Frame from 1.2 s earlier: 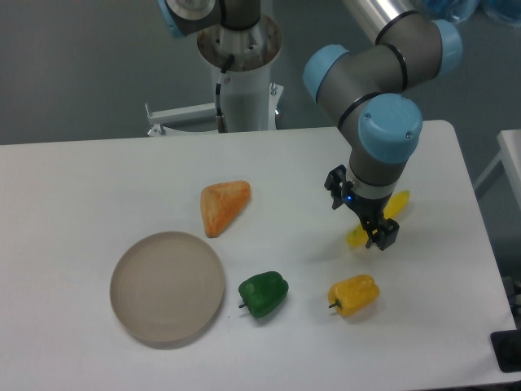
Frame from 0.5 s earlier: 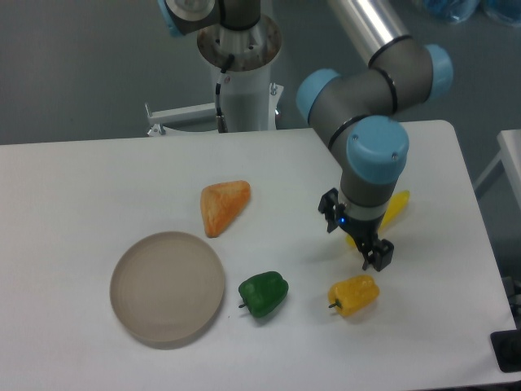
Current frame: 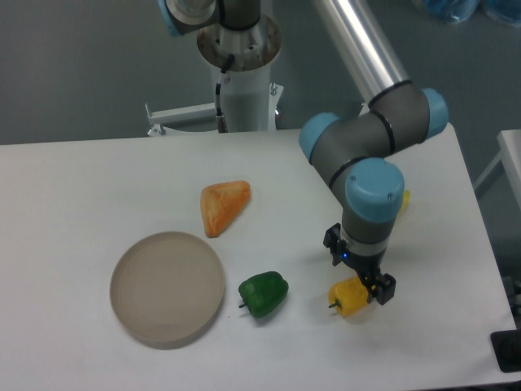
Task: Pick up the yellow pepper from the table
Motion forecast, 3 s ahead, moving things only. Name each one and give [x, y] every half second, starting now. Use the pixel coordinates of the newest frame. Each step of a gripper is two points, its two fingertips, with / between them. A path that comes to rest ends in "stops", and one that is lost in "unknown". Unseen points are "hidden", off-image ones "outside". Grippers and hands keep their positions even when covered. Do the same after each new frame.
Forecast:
yellow bell pepper: [354, 295] [354, 295] [354, 295] [354, 290] [356, 267] [359, 238] [363, 229]
gripper: [373, 295]/[339, 263] [369, 305]/[341, 270] [364, 308]/[337, 273] [353, 302]/[343, 287] [361, 272]/[352, 260] [363, 245]/[353, 234] [370, 233]/[361, 223]

